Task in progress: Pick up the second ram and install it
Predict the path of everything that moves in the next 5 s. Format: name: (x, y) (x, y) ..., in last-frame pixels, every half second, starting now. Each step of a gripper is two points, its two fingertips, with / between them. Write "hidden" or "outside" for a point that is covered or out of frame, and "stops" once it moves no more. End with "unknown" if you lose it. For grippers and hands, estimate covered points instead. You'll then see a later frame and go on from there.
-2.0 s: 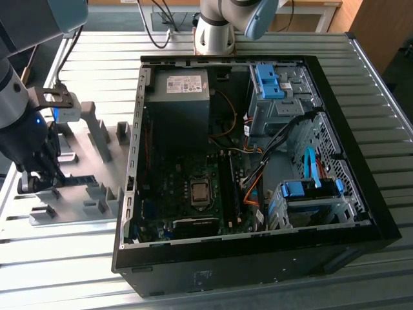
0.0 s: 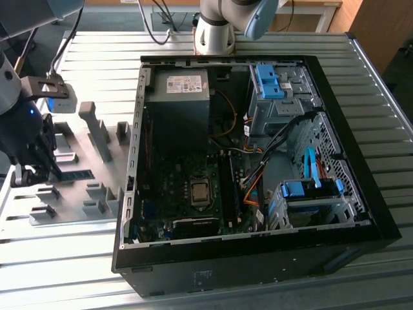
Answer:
RAM stick: (61, 176) (59, 174) (58, 173) (57, 171) (56, 169) (55, 167) (54, 166) (53, 165) (52, 163) stops
black robot gripper: (55, 179)/(56, 175) (53, 177)/(54, 173) (52, 175)/(53, 171) (51, 173)/(51, 169) (49, 172)/(50, 168) (48, 170)/(49, 166) (47, 169)/(48, 165) (46, 167)/(47, 163) (45, 166)/(46, 162) stops

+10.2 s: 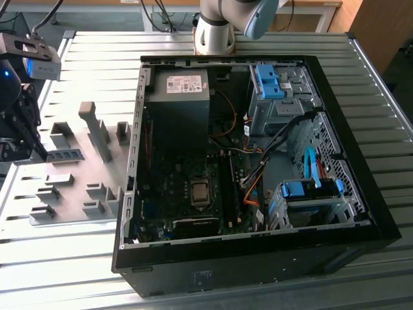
RAM stick: (47, 156) (46, 154) (44, 152) (41, 147) (37, 141) (34, 136) (30, 131) (26, 126) (22, 121) (17, 115) (12, 108)
black robot gripper: (41, 158)/(41, 154) (40, 156)/(40, 153) (37, 154)/(38, 150) (34, 149)/(35, 145) (30, 144)/(31, 139) (26, 139)/(27, 134) (23, 134)/(23, 129) (18, 129)/(19, 124) (14, 124)/(15, 119) (9, 118)/(10, 113) (4, 111)/(5, 107)

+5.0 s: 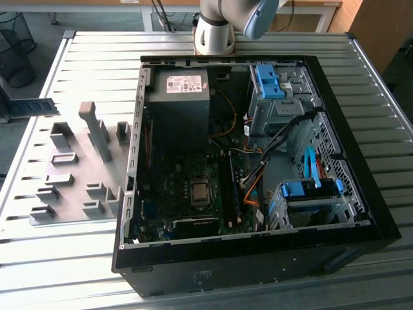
RAM stick: (12, 108) (6, 100) (1, 92) (0, 88) (0, 87) (0, 87) (0, 87) (1, 87) (2, 87) stops
black robot gripper: (4, 111)/(5, 107) (1, 103)/(2, 98) (0, 95)/(0, 89) (0, 91)/(0, 85) stops

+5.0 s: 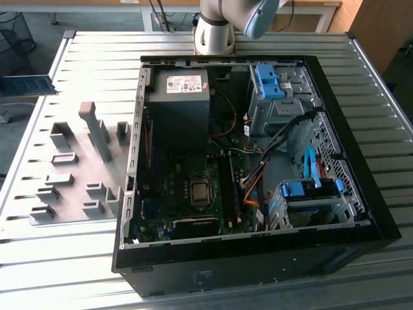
RAM stick: (5, 87) (7, 87) (9, 87) (10, 87) (12, 87) (13, 87) (15, 87) (18, 86) (21, 86) (24, 86) (26, 86)
black robot gripper: (0, 89)/(0, 84) (0, 89)/(0, 84) (1, 89)/(1, 84) (2, 89)/(3, 84) (3, 89)/(4, 84) (5, 89)/(6, 84) (7, 89)/(8, 84) (10, 89)/(11, 84) (13, 89)/(13, 84) (16, 89)/(16, 83) (17, 88)/(18, 83)

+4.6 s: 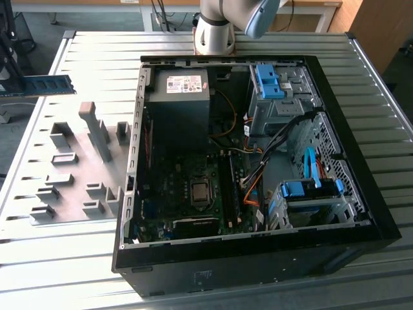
RAM stick: (25, 86) (26, 86) (27, 86) (28, 86) (30, 86) (31, 86) (33, 86) (34, 86) (36, 86) (38, 86) (39, 86)
black robot gripper: (16, 88)/(17, 83) (17, 88)/(18, 83) (19, 88)/(20, 83) (21, 88)/(21, 83) (22, 88)/(23, 83) (24, 88)/(24, 83) (25, 88)/(26, 83) (27, 88)/(27, 83) (28, 88)/(29, 83) (30, 88)/(31, 83) (32, 88)/(32, 83)

